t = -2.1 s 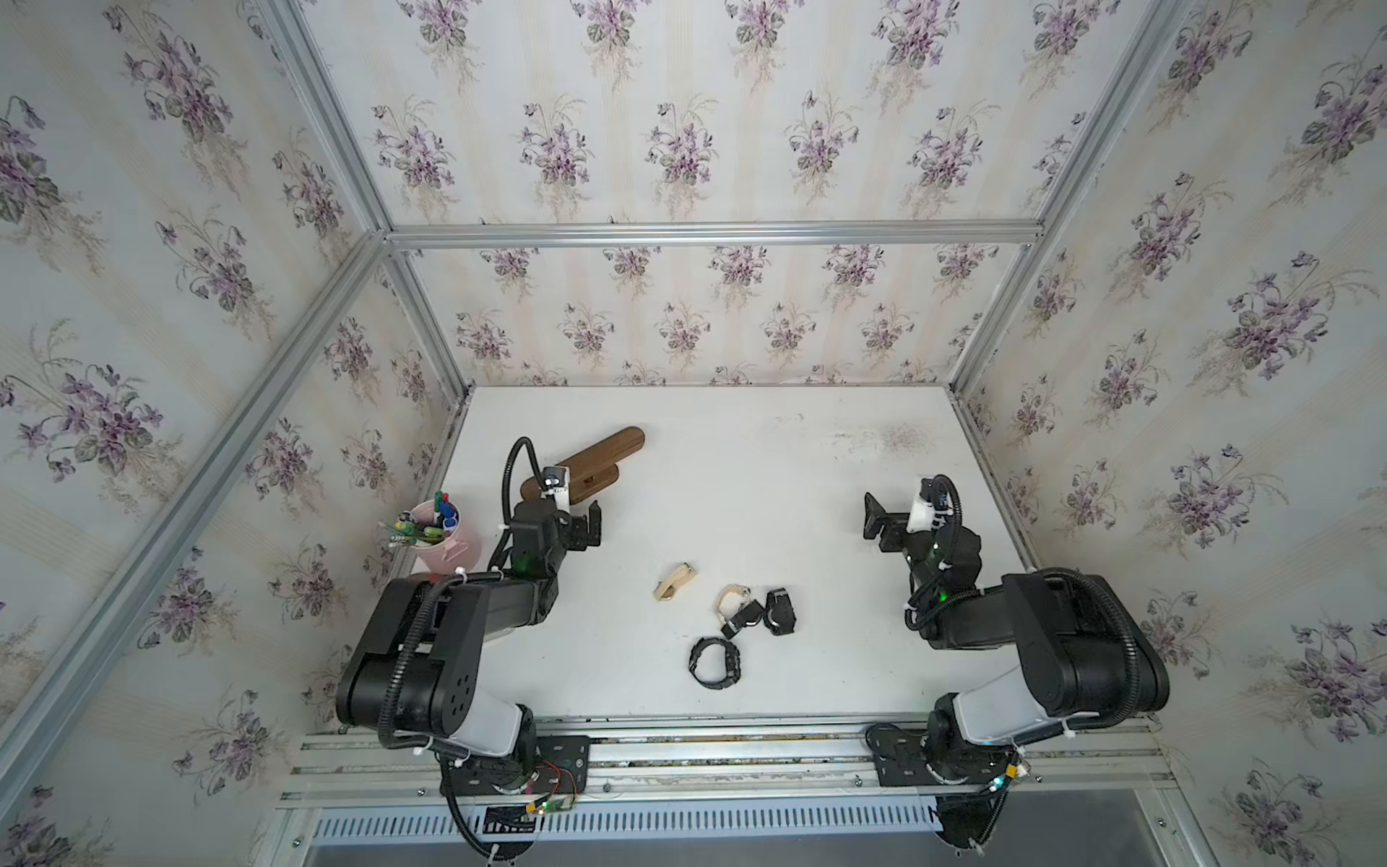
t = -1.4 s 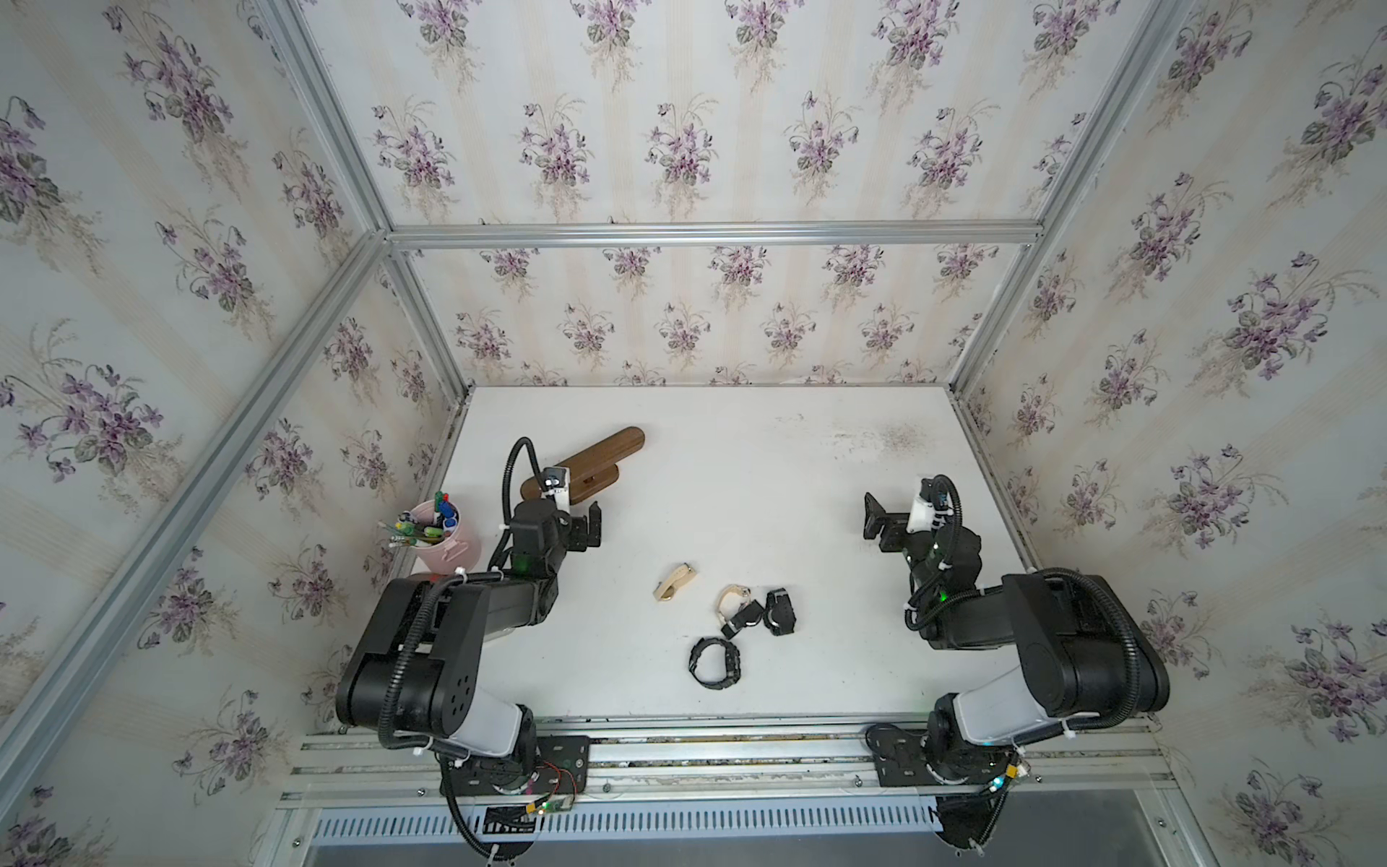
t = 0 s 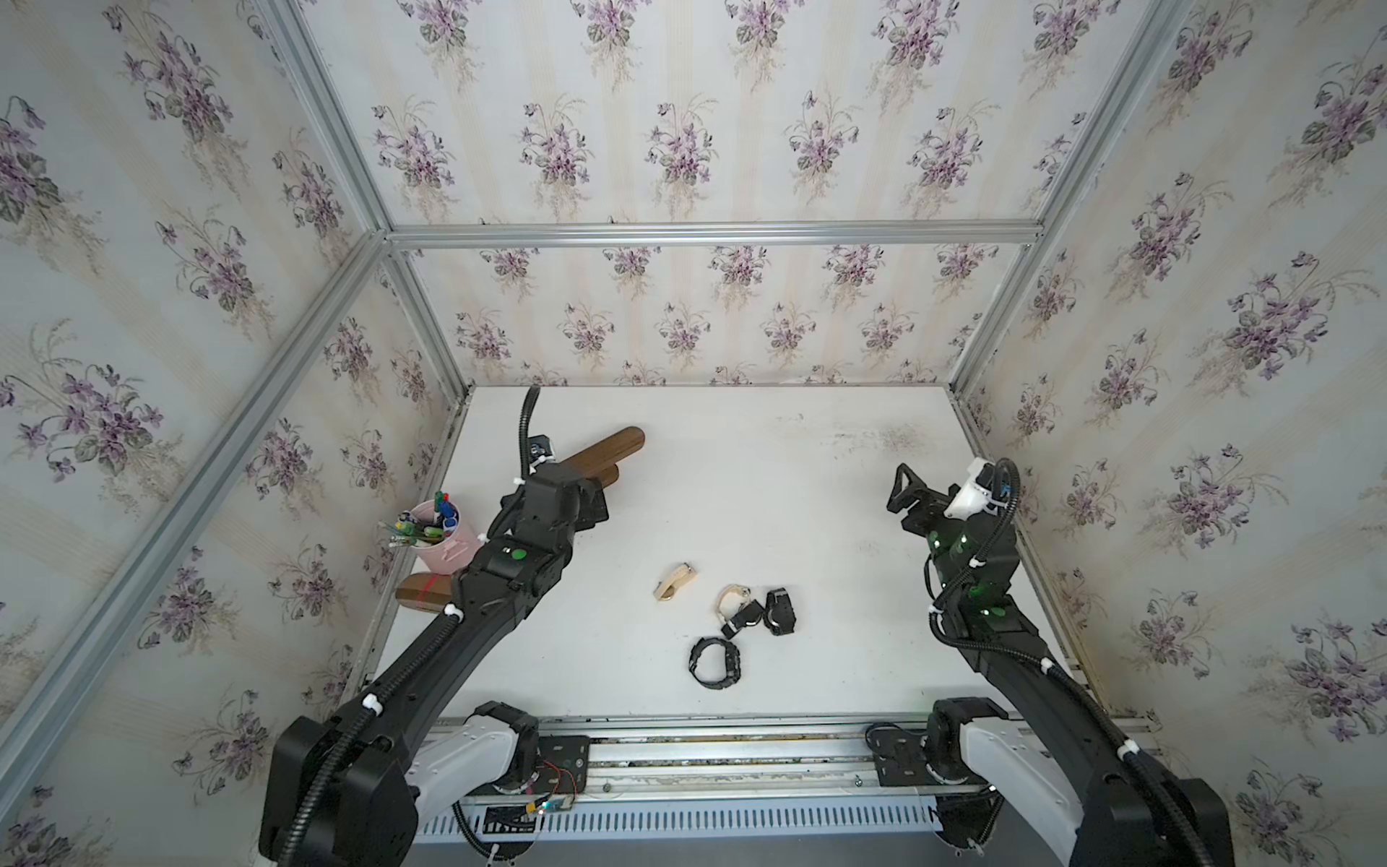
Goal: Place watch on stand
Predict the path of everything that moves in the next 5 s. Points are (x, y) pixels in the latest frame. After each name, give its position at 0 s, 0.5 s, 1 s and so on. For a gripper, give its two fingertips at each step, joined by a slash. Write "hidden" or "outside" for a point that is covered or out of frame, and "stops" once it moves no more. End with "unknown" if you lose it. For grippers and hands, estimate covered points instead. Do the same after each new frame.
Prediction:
wooden T-bar watch stand: (585, 468) (585, 468) (585, 468) (585, 468) (586, 469) (592, 472) (613, 480) (671, 497) (721, 517) stops
robot's left gripper: (531, 495)/(589, 482) (551, 479)/(608, 471) (572, 457)/(624, 466) (579, 437)/(621, 464) (573, 452)/(610, 481) (584, 461)/(611, 481) (603, 466)/(621, 480) (679, 478)/(690, 501) (723, 512)/(726, 537) (735, 505)/(736, 530) (733, 482)/(739, 532)
robot's right gripper: (902, 466)/(950, 485) (883, 480)/(927, 497) (849, 494)/(891, 505) (840, 500)/(885, 510) (842, 500)/(887, 510) (843, 503)/(888, 512) stops

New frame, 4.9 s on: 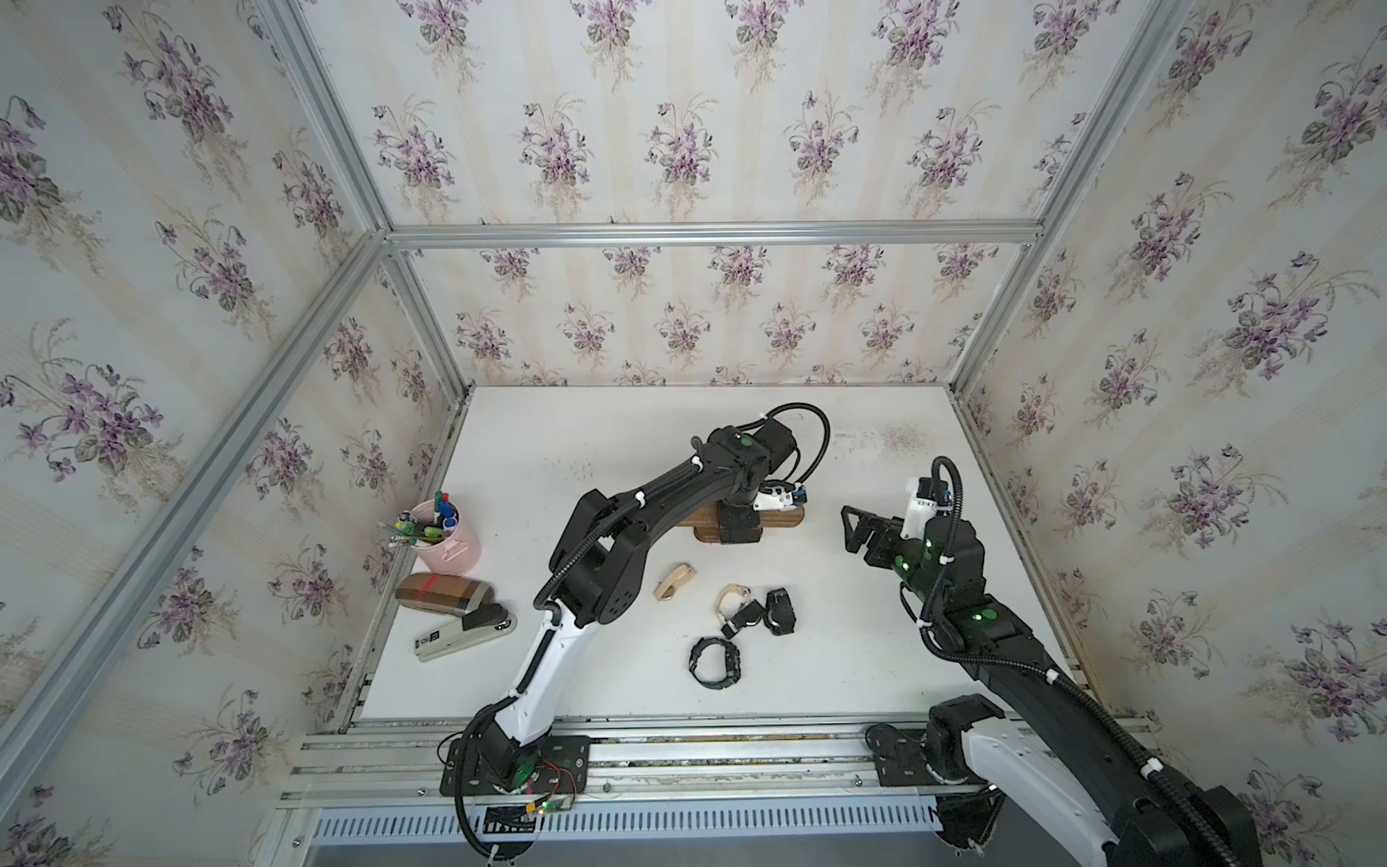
beige watch with white face: (674, 581) (674, 581) (674, 581) hidden hidden hidden (691, 564) (705, 551) (721, 547) (728, 551) (734, 547)
robot's left gripper: (732, 490)/(736, 539) (713, 461)/(739, 513) (620, 542)/(671, 564) (644, 561)/(684, 584) (666, 567)/(682, 577) (667, 567)/(669, 569) (678, 554)/(679, 555) (704, 526)/(705, 527) (723, 532)/(724, 533) (731, 537)/(732, 537) (729, 540)/(732, 542)
robot's right gripper: (844, 510)/(890, 520) (815, 524)/(861, 527) (768, 559)/(813, 552) (766, 551)/(809, 545) (767, 551)/(809, 546) (767, 552)/(809, 546) (765, 550)/(803, 543) (734, 561)/(760, 542) (724, 554)/(738, 541) (722, 548)/(724, 546) (725, 543)/(726, 543)

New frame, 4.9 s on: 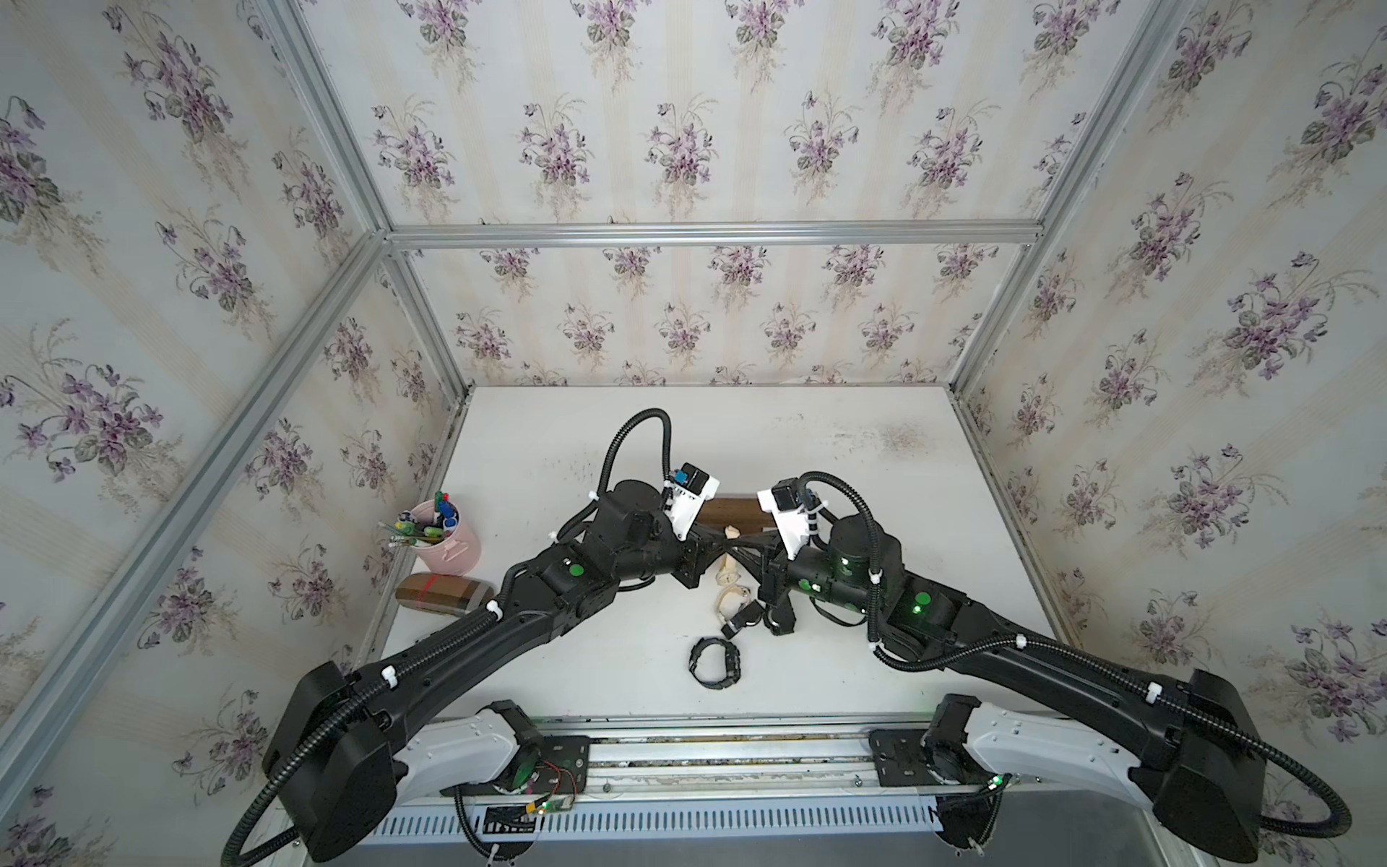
beige watch with white face: (728, 553) (756, 525) (751, 518) (745, 518) (743, 518) (743, 518) (744, 518) (746, 521) (748, 522) hidden hidden
robot's left gripper: (730, 540)/(731, 541) (694, 545)/(726, 566) (710, 545)/(740, 573) (723, 525)/(751, 550) (730, 518)/(755, 540) (732, 518)/(758, 540) (738, 523)/(756, 539) (742, 527)/(755, 538) (744, 527)/(757, 538) (718, 531)/(731, 541) (651, 521)/(665, 527)
robot's right gripper: (724, 545)/(725, 544) (741, 524)/(742, 523) (743, 507)/(744, 507) (739, 506)/(739, 506) (737, 506)/(738, 506) (738, 507)/(738, 508) (738, 507)/(738, 508) (743, 508)/(744, 509) (745, 507)/(749, 509) (764, 514)/(786, 516) (807, 514)/(829, 520)

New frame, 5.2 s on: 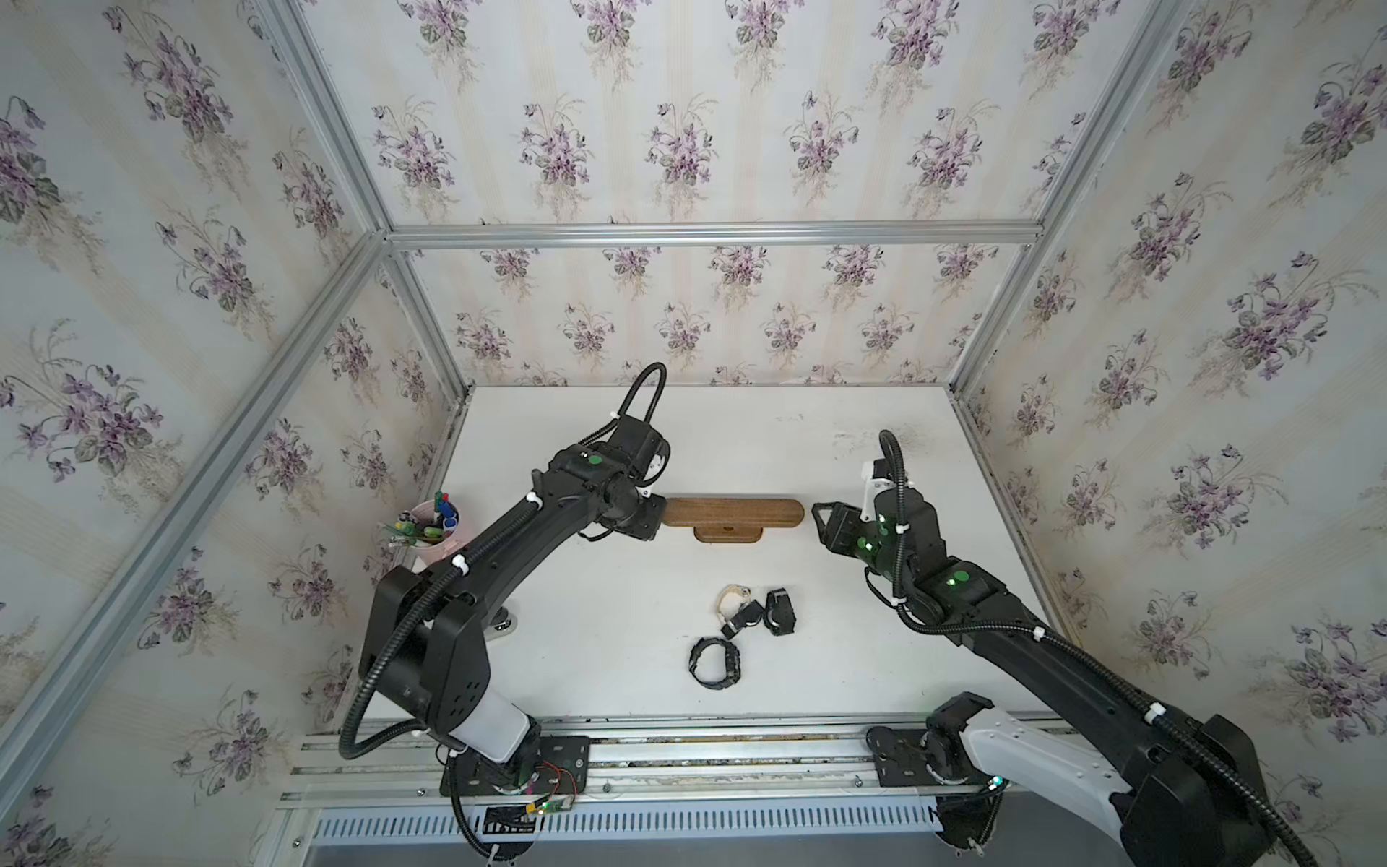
robot's left gripper: (637, 521)/(652, 526) (641, 516)/(654, 520) (650, 513)/(663, 517) (658, 511)/(671, 514) (662, 513)/(676, 518) (664, 510)/(679, 515) (667, 514)/(682, 519) (669, 515)/(688, 522) (674, 514)/(693, 521) stops
robot's right gripper: (813, 508)/(835, 514) (813, 505)/(831, 509) (792, 505)/(821, 508) (784, 501)/(817, 505) (777, 506)/(809, 511) (782, 521)/(816, 526) (780, 531)/(813, 536) (777, 527)/(808, 530) stops

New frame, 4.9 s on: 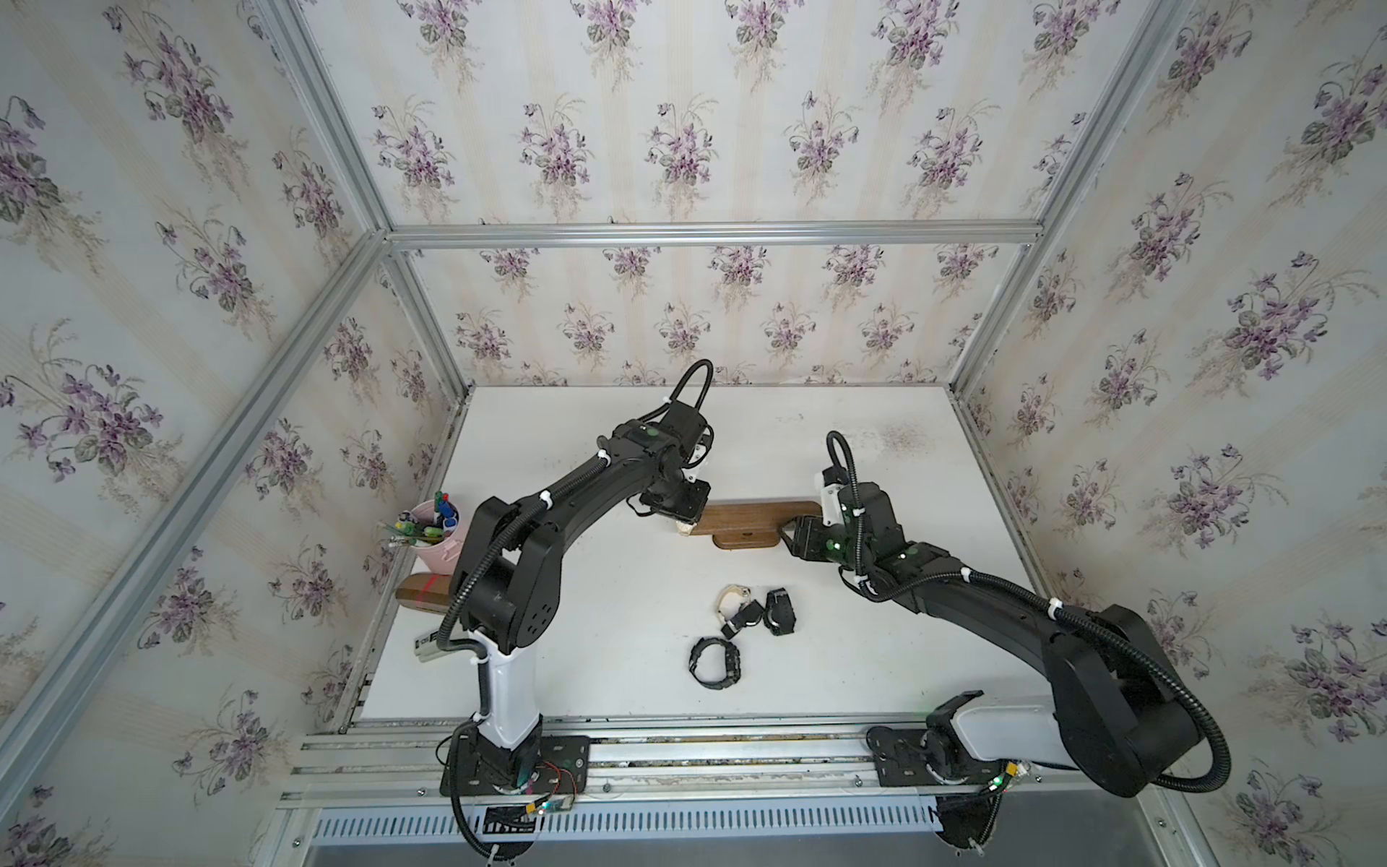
beige watch with white face: (687, 520) (691, 520) (695, 518) (696, 518) (709, 518) stops
robot's left gripper: (683, 513)/(699, 518) (685, 512)/(701, 518) (690, 508)/(707, 514) (687, 511)/(707, 517) (703, 515)/(722, 521) (714, 513)/(733, 520) (713, 513)/(735, 521) (661, 507)/(697, 517) (584, 559)/(637, 556) (570, 561)/(622, 552) (559, 567)/(613, 559)
robot's right gripper: (778, 528)/(801, 530) (799, 511)/(827, 518) (790, 520)/(812, 525) (789, 519)/(814, 524) (783, 516)/(807, 521) (781, 514)/(805, 518) (780, 512)/(806, 516) (787, 514)/(816, 517) (751, 573)/(779, 566) (714, 588)/(737, 579) (700, 608)/(710, 604)

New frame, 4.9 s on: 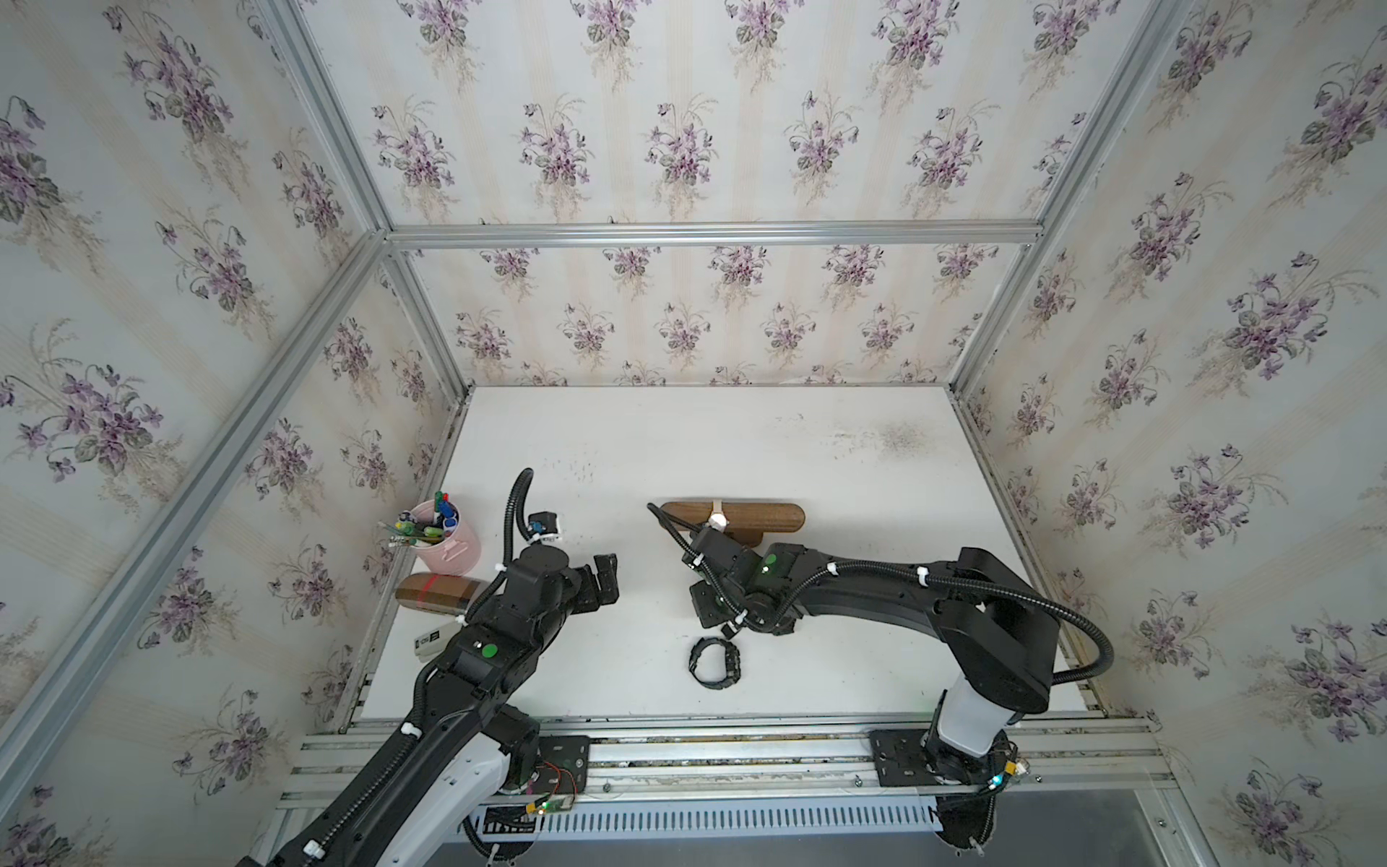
cream watch: hidden hidden hidden hidden (715, 568) (713, 557) (712, 548) (715, 541) (722, 538) stops
robot's left gripper: (560, 567)/(614, 558) (559, 570)/(613, 562) (560, 570)/(614, 563) (562, 571)/(615, 564) (599, 562)/(646, 562) (651, 542)/(685, 553) (684, 530)/(709, 545) (718, 526)/(735, 542) (728, 524)/(733, 527) stops
robot's right gripper: (699, 605)/(712, 600) (702, 616)/(714, 610) (712, 615)/(723, 610) (714, 612)/(717, 610) (706, 571)/(710, 570) (703, 551)/(706, 549) (707, 539)/(709, 537) (709, 534)/(710, 532) (720, 536)/(721, 534) (724, 534)/(728, 530) (759, 526)/(768, 523)

